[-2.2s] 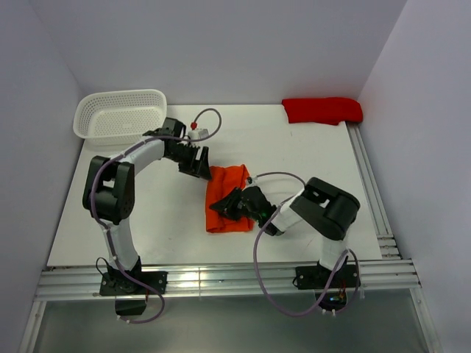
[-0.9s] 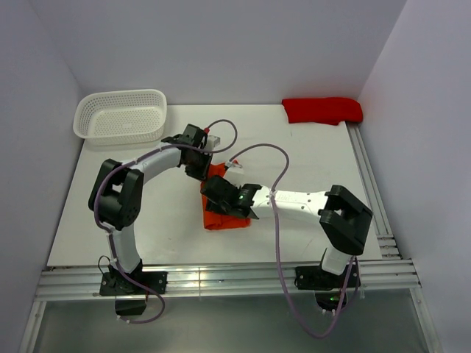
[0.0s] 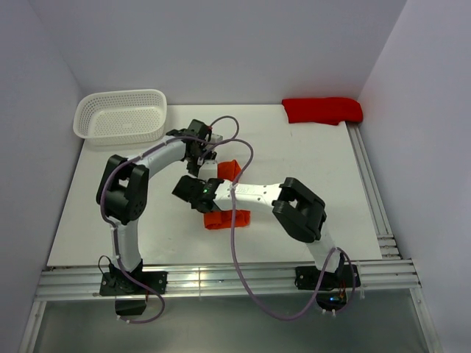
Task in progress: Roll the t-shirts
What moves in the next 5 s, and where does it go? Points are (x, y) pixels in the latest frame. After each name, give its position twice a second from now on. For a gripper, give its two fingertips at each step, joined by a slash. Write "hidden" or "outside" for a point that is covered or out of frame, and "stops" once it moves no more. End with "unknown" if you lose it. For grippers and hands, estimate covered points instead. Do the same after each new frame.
robot's left gripper: (204, 180)/(209, 181) (205, 172)/(218, 175) (197, 169)/(210, 172) (200, 182)/(212, 184) (205, 179)/(208, 180) (205, 179)/(208, 180) (205, 179)/(208, 180) (203, 178)/(211, 181) (203, 165)/(220, 171) (194, 174)/(209, 176) (201, 185)/(213, 186)
robot's right gripper: (201, 202)/(213, 202) (208, 206)/(215, 206) (211, 205)/(215, 207) (206, 207)/(208, 209) (204, 202)/(212, 206) (201, 204)/(215, 206) (197, 198)/(209, 198) (202, 203)/(212, 202) (210, 205)/(216, 206) (213, 201)/(217, 203) (212, 200)/(214, 203)

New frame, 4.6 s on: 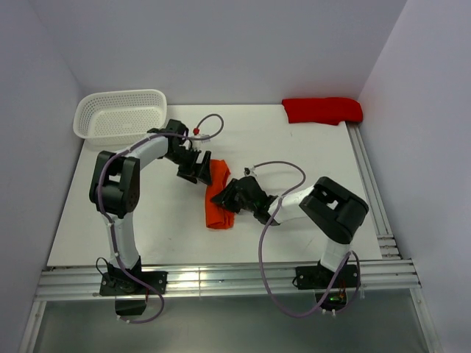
orange t-shirt: (219, 194) (218, 194) (217, 195) (216, 195) (216, 195) (217, 194) (218, 193) (219, 192) (211, 158) (183, 106) (135, 74)
robot's left gripper: (198, 182)/(212, 184) (203, 186)/(214, 186) (207, 187)/(214, 188) (208, 187)/(215, 188) (207, 186)/(216, 189) (204, 184)/(217, 187) (210, 194)/(219, 192) (216, 193)/(216, 193) (215, 172)/(216, 172) (184, 95)/(184, 95) (137, 73)/(137, 73)
robot's right gripper: (212, 200)/(215, 202) (211, 200)/(212, 202) (214, 199)/(219, 205) (218, 193)/(228, 198) (219, 193)/(224, 196) (220, 194)/(222, 194) (222, 194)/(222, 195) (222, 194)/(225, 196) (234, 175)/(244, 181) (242, 177)/(253, 183) (243, 181)/(254, 186)

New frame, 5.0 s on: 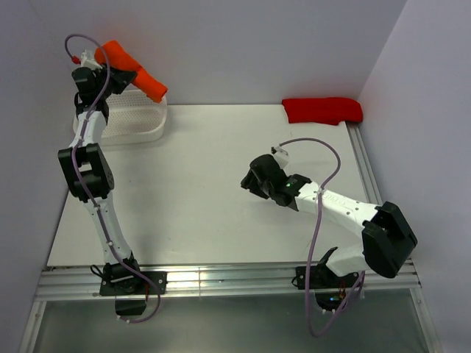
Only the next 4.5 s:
orange t-shirt: (131, 71) (132, 92) (127, 102) (127, 107) (129, 104) (131, 105) stops
robot's left gripper: (135, 74)/(136, 74) (135, 96)/(135, 96) (128, 110)/(128, 109) (124, 106)/(124, 105) (131, 105)/(131, 104) (129, 110)/(130, 103) (126, 117)/(127, 98) (124, 117)/(124, 97) (122, 110)/(124, 90) (126, 101)/(144, 97)
robot's right gripper: (243, 182)/(254, 187) (242, 187)/(252, 192) (241, 189)/(251, 193) (241, 192)/(251, 197) (239, 190)/(249, 195) (238, 192)/(249, 196) (238, 193)/(248, 197) (238, 193)/(248, 197) (238, 191)/(248, 196) (247, 173)/(258, 179)

